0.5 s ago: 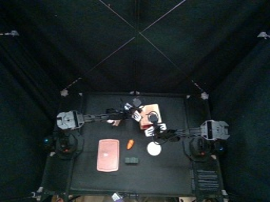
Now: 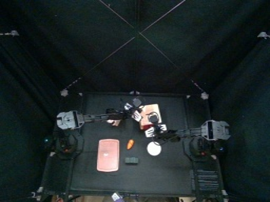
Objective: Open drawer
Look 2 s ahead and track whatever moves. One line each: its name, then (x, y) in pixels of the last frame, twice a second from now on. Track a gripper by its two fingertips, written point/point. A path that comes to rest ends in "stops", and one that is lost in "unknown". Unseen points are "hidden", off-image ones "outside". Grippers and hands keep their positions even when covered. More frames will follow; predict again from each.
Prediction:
wooden drawer with red front: (150, 121) (150, 123) (151, 126) (151, 129) (151, 131)
robot's right gripper: (147, 130)/(152, 128) (147, 134)/(152, 132) (147, 138)/(152, 136) (148, 141)/(152, 139) (148, 143)/(153, 141)

